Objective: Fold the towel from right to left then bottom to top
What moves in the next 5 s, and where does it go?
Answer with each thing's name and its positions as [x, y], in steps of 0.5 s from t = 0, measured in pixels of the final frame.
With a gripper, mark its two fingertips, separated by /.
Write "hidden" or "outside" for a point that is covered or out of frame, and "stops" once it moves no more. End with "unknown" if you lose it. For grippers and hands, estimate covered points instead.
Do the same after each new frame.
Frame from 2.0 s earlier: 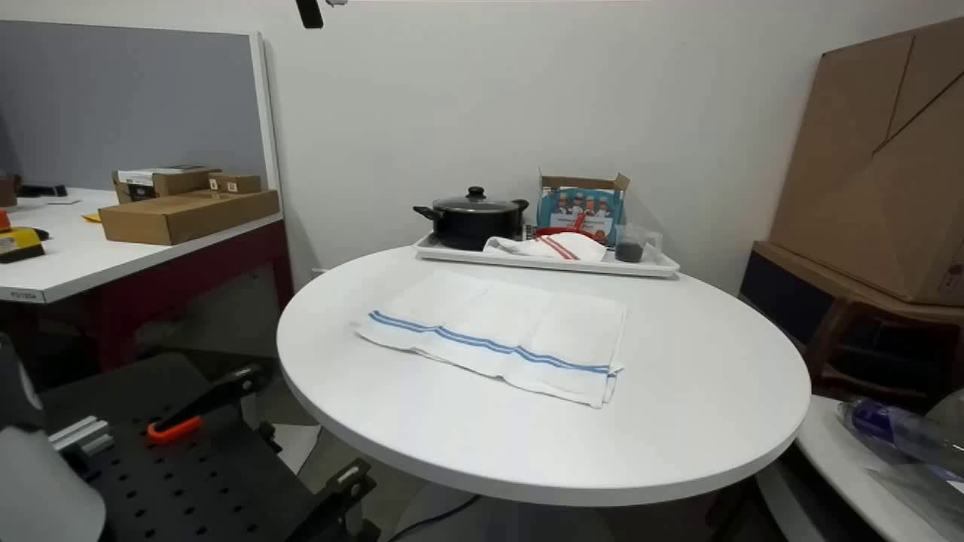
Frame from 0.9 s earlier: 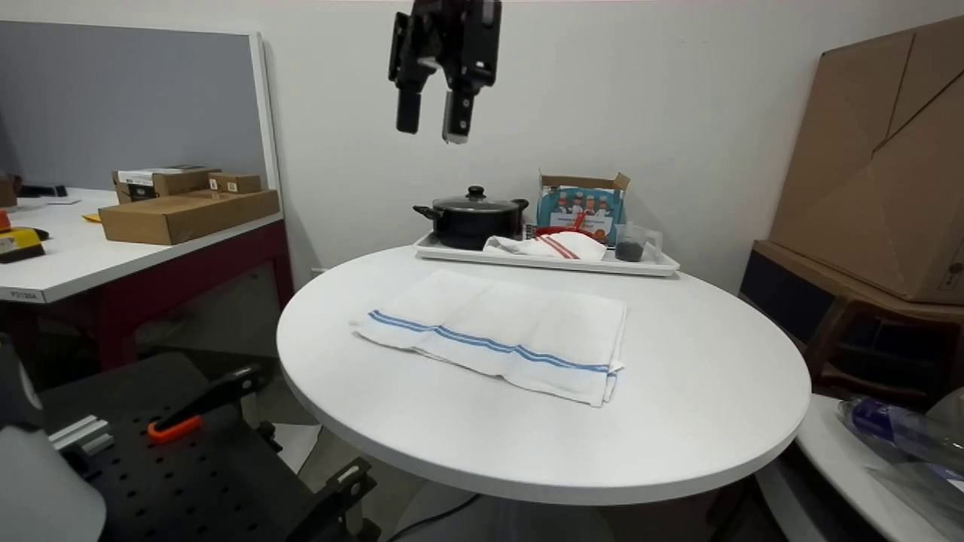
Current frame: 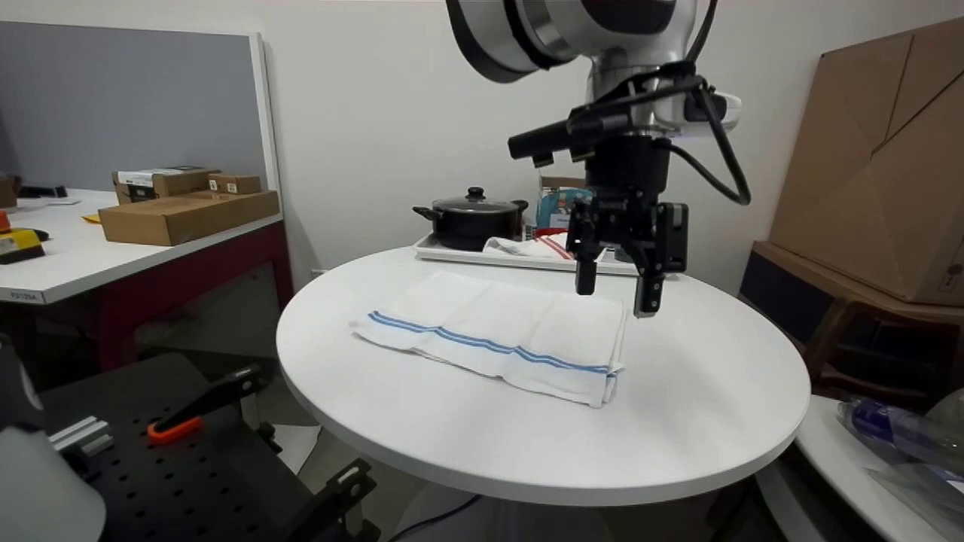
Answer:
white towel with blue stripes: [497, 334] [497, 334] [497, 334] [497, 334] [497, 334] [497, 334] [496, 334] [499, 333] [509, 334] [519, 335] [493, 337]
gripper: [643, 314]/[587, 294] [645, 353]/[600, 324] [644, 370]/[610, 333] [636, 394]/[605, 354] [637, 394]/[606, 356] [609, 400]/[581, 364] [603, 391]/[591, 375] [593, 382]/[591, 378] [610, 373]/[607, 367] [661, 362]/[659, 356] [599, 292]/[596, 287]

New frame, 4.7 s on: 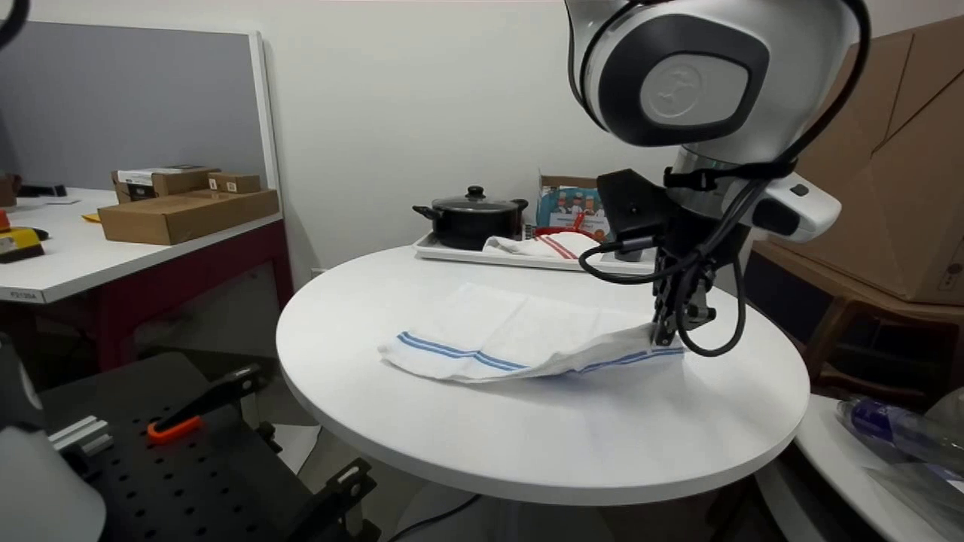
white towel with blue stripes: [523, 336] [478, 337] [434, 339] [393, 361] [393, 363] [392, 363] [392, 363] [392, 363] [393, 363] [396, 360] [403, 344]
gripper: [659, 346]/[656, 340] [546, 275]/[544, 271] [387, 305]/[384, 302] [358, 349]/[346, 342] [384, 355]/[347, 339] [413, 343]/[376, 320] [460, 373]/[428, 340] [442, 411]/[412, 374] [424, 432]/[406, 408] [427, 402]/[425, 400] [434, 341]/[431, 338]

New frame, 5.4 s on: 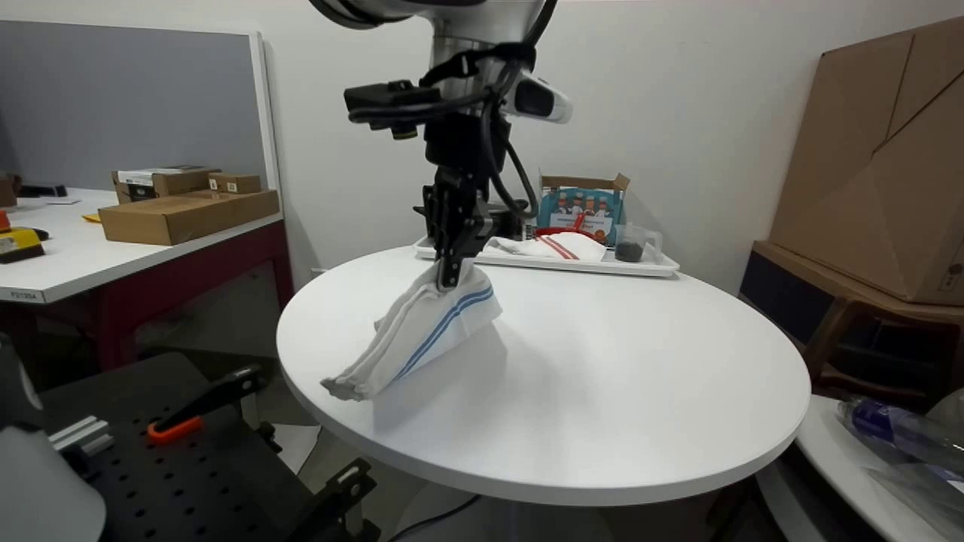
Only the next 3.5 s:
white towel with blue stripes: [420, 327] [426, 303] [447, 304] [470, 307] [474, 315] stops
gripper: [448, 291]/[445, 287] [451, 255]/[448, 251] [488, 258]/[486, 255] [508, 267]/[507, 265] [513, 257]/[511, 251] [495, 254]/[487, 244] [464, 240]/[447, 231] [460, 232]/[427, 233]

